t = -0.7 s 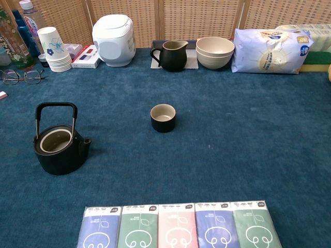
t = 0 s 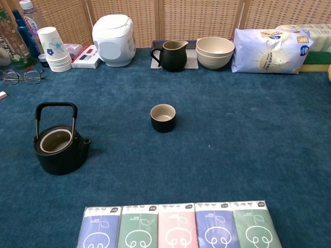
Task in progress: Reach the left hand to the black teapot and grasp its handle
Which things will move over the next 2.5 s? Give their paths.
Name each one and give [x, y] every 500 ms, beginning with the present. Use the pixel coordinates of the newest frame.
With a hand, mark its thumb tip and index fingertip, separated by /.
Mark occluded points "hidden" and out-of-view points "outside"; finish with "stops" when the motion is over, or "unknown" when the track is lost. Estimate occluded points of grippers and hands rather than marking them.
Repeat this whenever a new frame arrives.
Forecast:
black teapot: [61, 144] [61, 144] [61, 144] [61, 144] [61, 137] [61, 105]
left robot hand: outside [33, 123]/[64, 80] [55, 130]/[79, 96] [62, 123]/[65, 113] [62, 113]/[57, 110] [66, 86]/[58, 84]

